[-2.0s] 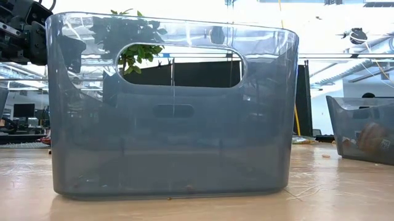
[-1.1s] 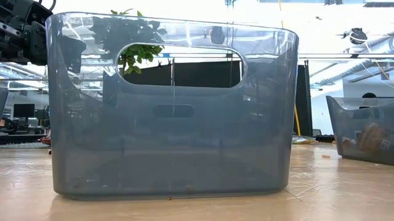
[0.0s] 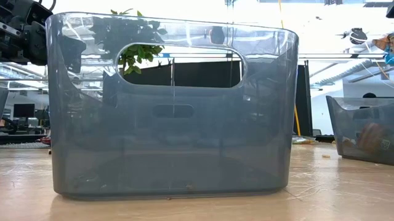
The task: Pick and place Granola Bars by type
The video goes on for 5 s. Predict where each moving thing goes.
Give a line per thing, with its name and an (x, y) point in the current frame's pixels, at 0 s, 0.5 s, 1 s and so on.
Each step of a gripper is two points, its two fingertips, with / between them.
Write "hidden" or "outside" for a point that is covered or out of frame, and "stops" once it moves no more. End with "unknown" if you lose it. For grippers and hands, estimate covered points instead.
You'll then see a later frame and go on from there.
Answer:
blue and orange snack packet: (387, 48) (385, 48) (385, 48) (385, 48) (385, 48) (385, 65) (385, 105) (385, 121) stops
robot's right gripper: outside outside outside outside outside outside outside outside outside (318, 9)/(316, 12) (297, 55)/(298, 56)

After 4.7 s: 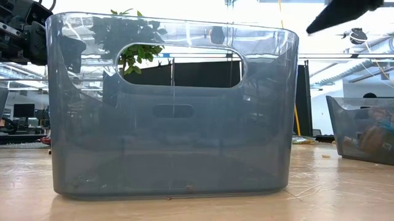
orange and green snack packet: (300, 140) (300, 140) (300, 140) (300, 140) (300, 140) (300, 140) (300, 141) (300, 141) (297, 137) (277, 108) (283, 60)
robot's right gripper: (306, 25)/(306, 27) (286, 59)/(287, 60) (276, 67)/(278, 69) (301, 113)/(308, 112) (299, 122)/(306, 120) (296, 132)/(303, 129) (294, 135)/(301, 133) (300, 136)/(301, 135) (300, 136)/(300, 136) (276, 116)/(276, 116) (284, 71)/(284, 71)

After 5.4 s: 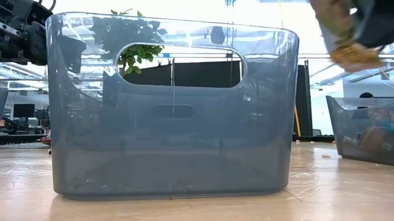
orange and green snack packet: (345, 32) (374, 47) (370, 69) (369, 78) (376, 88) (379, 78) (381, 102) (376, 111) (372, 112) stops
robot's right gripper: (353, 38)/(353, 38) outside outside outside outside outside outside outside outside stops

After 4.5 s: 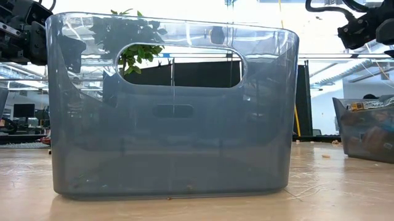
orange and green snack packet: (371, 112) (369, 113) (368, 114) (366, 115) (364, 121) (361, 126) stops
robot's right gripper: outside outside outside outside outside (367, 62)/(366, 62) (317, 75)/(318, 75) (300, 73)/(300, 75) (302, 64)/(301, 67) (303, 67)/(303, 69) (304, 63)/(302, 66)

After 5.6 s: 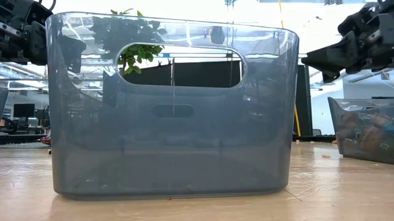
red and blue snack packet: (49, 141) (49, 141) (49, 141) (49, 141) (49, 141) (49, 141) (49, 141) (49, 141) (47, 140) (45, 138) (40, 126)
robot's left gripper: (96, 43)/(94, 42) (96, 42)/(94, 41) (96, 41)/(95, 40) (96, 27)/(94, 26) (109, 47)/(109, 46) (102, 67)/(102, 67) (65, 110)/(68, 110) (74, 123)/(90, 122) (67, 134)/(83, 136) (59, 139)/(73, 142) (47, 134)/(49, 134)

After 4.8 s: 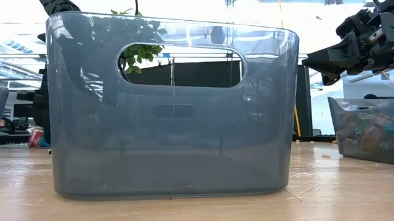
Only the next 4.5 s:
red and blue snack packet: (43, 138) (32, 103) (9, 52) hidden hidden hidden hidden hidden hidden hidden
robot's left gripper: (54, 139)/(58, 140) (59, 107)/(60, 107) outside outside outside outside (94, 40)/(98, 36) (99, 78)/(103, 80) (100, 118)/(108, 118) (106, 128)/(121, 124)

